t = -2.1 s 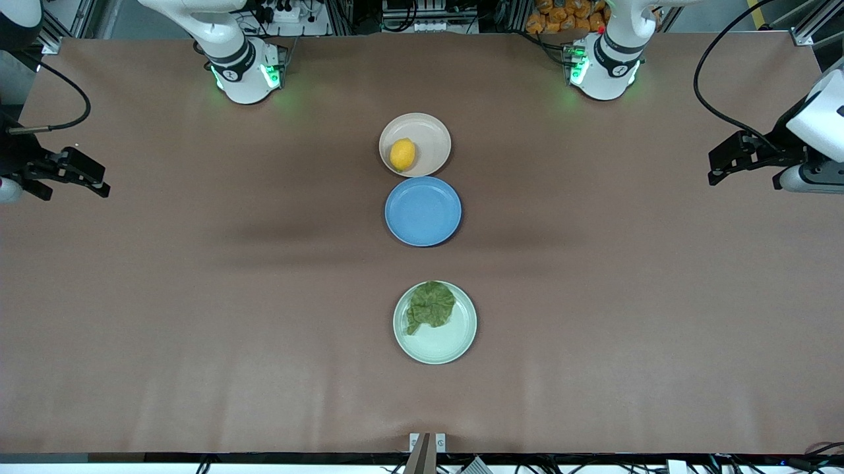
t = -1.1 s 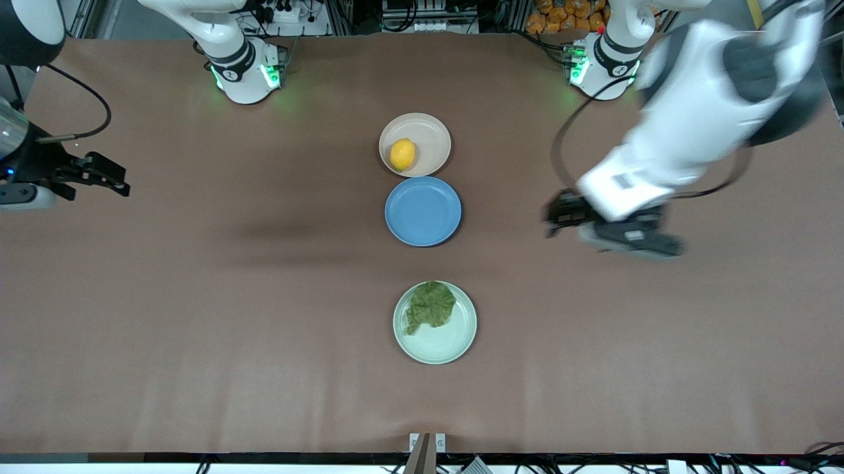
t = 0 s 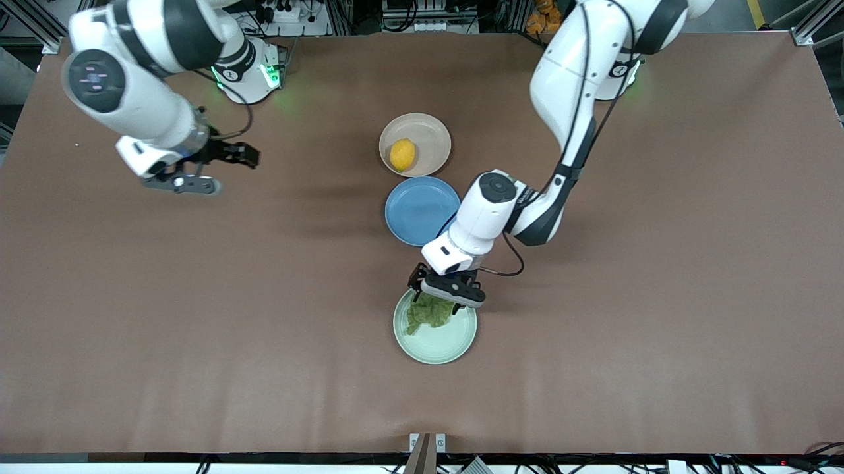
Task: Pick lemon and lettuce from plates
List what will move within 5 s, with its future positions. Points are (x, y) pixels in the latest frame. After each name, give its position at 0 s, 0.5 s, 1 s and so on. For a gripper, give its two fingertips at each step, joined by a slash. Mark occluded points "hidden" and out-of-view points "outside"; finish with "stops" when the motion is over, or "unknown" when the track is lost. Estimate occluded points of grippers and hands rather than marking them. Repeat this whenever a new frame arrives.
yellow lemon: (402, 154) (402, 154) (402, 154) (402, 154) (402, 154) (402, 154) (402, 155) (403, 158) (391, 172) (346, 199) (281, 229)
green lettuce leaf: (430, 305) (430, 305) (430, 305) (431, 312) (433, 317) (473, 321) (539, 320) (617, 312) (623, 313) (621, 317) (629, 313)
robot's left gripper: (415, 299)/(451, 311) (418, 298)/(452, 310) (423, 301)/(453, 311) (429, 306)/(436, 309) (433, 312)/(436, 314) (439, 311)/(443, 312) (539, 308)/(543, 308) (623, 295)/(627, 296) (616, 302)/(620, 303) (612, 307)/(632, 311) (641, 305)/(682, 313)
robot's right gripper: (211, 160)/(253, 164) (273, 145)/(311, 153) (315, 134)/(350, 143) (355, 141)/(387, 149) (369, 146)/(399, 154) (378, 152)/(408, 159) (384, 149)/(411, 155) (389, 151)/(413, 156) (385, 158)/(410, 165) (336, 188)/(364, 196) (272, 220)/(299, 226)

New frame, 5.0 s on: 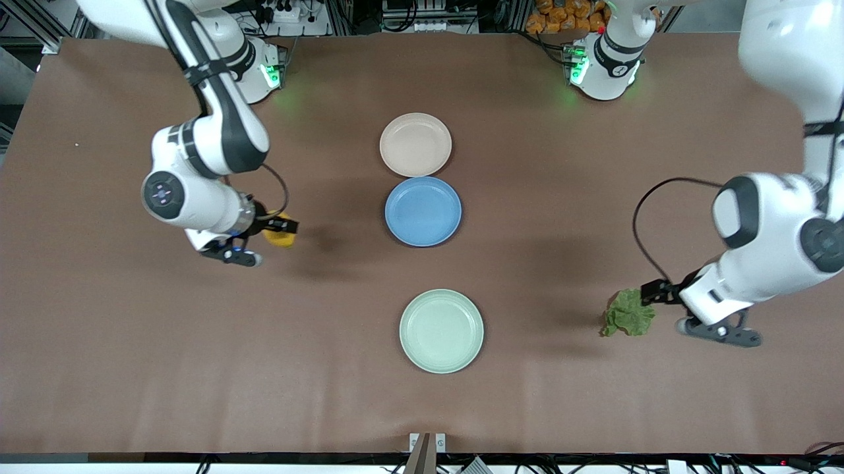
yellow lemon: (278, 230) (229, 246) (219, 264) (211, 275) stops
robot's left gripper: (643, 303)/(684, 312) (695, 264)/(745, 273) (730, 223)/(784, 223) (735, 195)/(792, 193) (740, 190)/(799, 186) (752, 179)/(812, 175) (752, 178)/(813, 175) (748, 174)/(810, 173) (742, 172)/(802, 171) stops
robot's right gripper: (269, 221)/(296, 227) (213, 239)/(242, 242) (205, 258)/(232, 260) (196, 272)/(224, 274) (188, 274)/(222, 275) (183, 265)/(218, 267) (176, 233)/(212, 234) (173, 219)/(208, 221) (139, 223)/(179, 225) (92, 188)/(139, 191) (63, 174)/(114, 177)

